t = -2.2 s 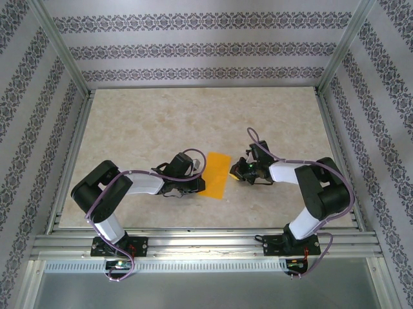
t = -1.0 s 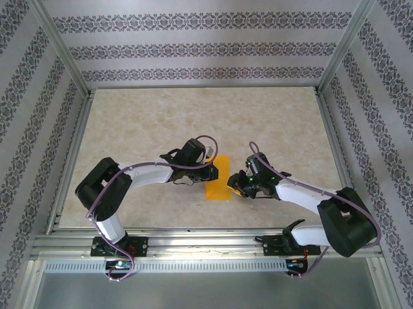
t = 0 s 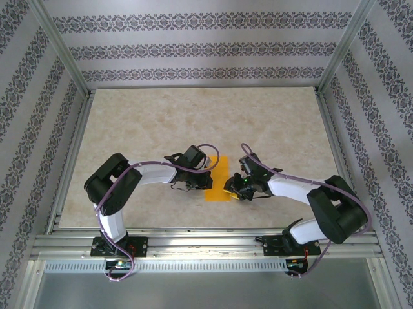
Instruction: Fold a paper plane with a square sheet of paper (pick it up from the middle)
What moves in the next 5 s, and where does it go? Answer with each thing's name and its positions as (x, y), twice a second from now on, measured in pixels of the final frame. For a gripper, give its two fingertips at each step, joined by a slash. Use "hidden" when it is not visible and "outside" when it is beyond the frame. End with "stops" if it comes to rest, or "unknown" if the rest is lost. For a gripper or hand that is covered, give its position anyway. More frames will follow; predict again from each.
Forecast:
orange sheet of paper: (217, 178) (216, 177) (214, 177) (213, 176) (212, 176) (222, 169) (238, 156) (250, 147) (234, 160) (223, 169) (221, 170)
robot's left gripper: (210, 187)/(211, 187) (210, 187)/(211, 187) (209, 187)/(210, 186) (209, 187)/(210, 186) (209, 187)/(209, 186) (208, 185)/(210, 185) (197, 164)/(203, 164) (177, 162)/(190, 161) (161, 162)/(181, 159) (153, 163)/(174, 158) (174, 169)/(191, 164)
robot's right gripper: (225, 190)/(229, 194) (221, 186)/(226, 190) (220, 176)/(226, 181) (215, 173)/(220, 177) (214, 171)/(218, 174) (216, 173)/(217, 173) (230, 157)/(230, 157) (255, 147)/(255, 146) (237, 159)/(237, 159) (208, 176)/(215, 171) (229, 164)/(233, 166)

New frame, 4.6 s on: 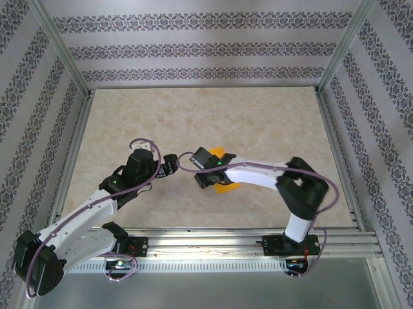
orange sheet of paper: (221, 170) (221, 170) (221, 170) (214, 175) stops
robot's left gripper: (154, 164)/(175, 159) (180, 170)/(195, 165) (189, 172)/(201, 167) (192, 171)/(203, 166) (193, 173)/(203, 168) (196, 177)/(204, 172) (200, 175)/(206, 172) (202, 174)/(206, 172) (204, 173)/(205, 172) stops
robot's right gripper: (203, 179)/(214, 172) (227, 168)/(230, 169) (227, 175)/(228, 176) (218, 180)/(220, 182) (223, 171)/(225, 172) (223, 176)/(224, 177) (223, 176)/(224, 177) (223, 176)/(224, 177) (223, 176)/(224, 177) (224, 164)/(229, 166) (216, 189)/(222, 181)

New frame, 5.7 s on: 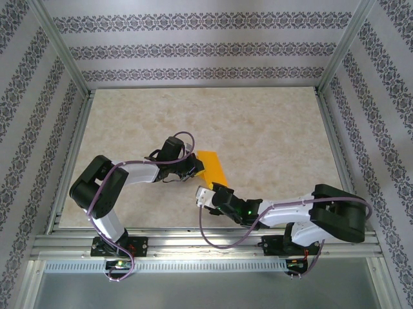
robot's left gripper: (204, 169)/(205, 169) (204, 169)/(205, 169) (204, 169)/(205, 169) (204, 169)/(205, 168) (187, 165)/(194, 160) (181, 152)/(190, 148) (189, 155)/(195, 152) (203, 156)/(207, 154) (202, 165)/(207, 163) stops
robot's right gripper: (206, 197)/(210, 187) (208, 194)/(212, 186) (210, 189)/(212, 186) (211, 187)/(211, 187) (210, 185)/(210, 185) (207, 185)/(207, 185) (204, 183)/(204, 183) (202, 188)/(203, 188) (205, 187)/(205, 187) (208, 180)/(209, 180) (212, 182)/(212, 182)

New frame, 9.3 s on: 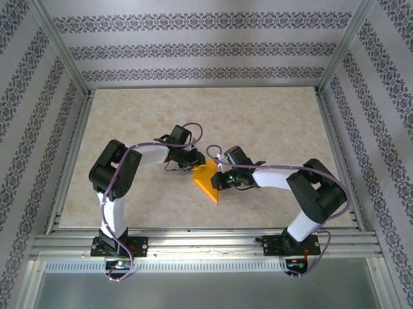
robot's left gripper: (201, 167)/(205, 165) (201, 166)/(205, 165) (201, 166)/(205, 165) (201, 166)/(205, 165) (201, 165)/(206, 162) (196, 166)/(196, 166) (204, 182)/(204, 182) stops
robot's right gripper: (211, 184)/(211, 184) (211, 183)/(211, 183) (211, 184)/(211, 184) (212, 185)/(212, 185) (212, 185)/(212, 185) (211, 184)/(211, 184) (211, 184)/(211, 184) (211, 184)/(211, 184) (211, 184)/(211, 184) (211, 176)/(213, 176) (205, 196)/(205, 196)

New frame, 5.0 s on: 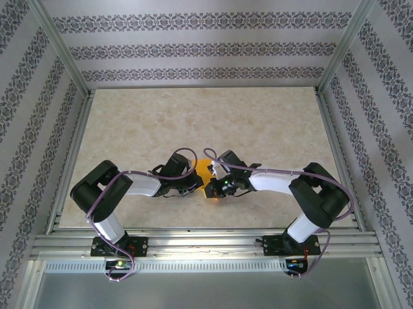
robot's left gripper: (203, 185)/(203, 185) (203, 185)/(203, 185) (203, 185)/(204, 184) (203, 185)/(203, 185) (203, 185)/(203, 185) (203, 185)/(203, 185) (203, 184)/(203, 184) (205, 187)/(206, 187) (208, 190)/(208, 190) (198, 183)/(199, 183) (190, 180)/(191, 179)
robot's right gripper: (205, 196)/(205, 196) (206, 195)/(206, 195) (208, 198)/(209, 198) (209, 199)/(210, 199) (216, 204)/(217, 204) (211, 193)/(212, 193) (212, 197)/(213, 197) stops

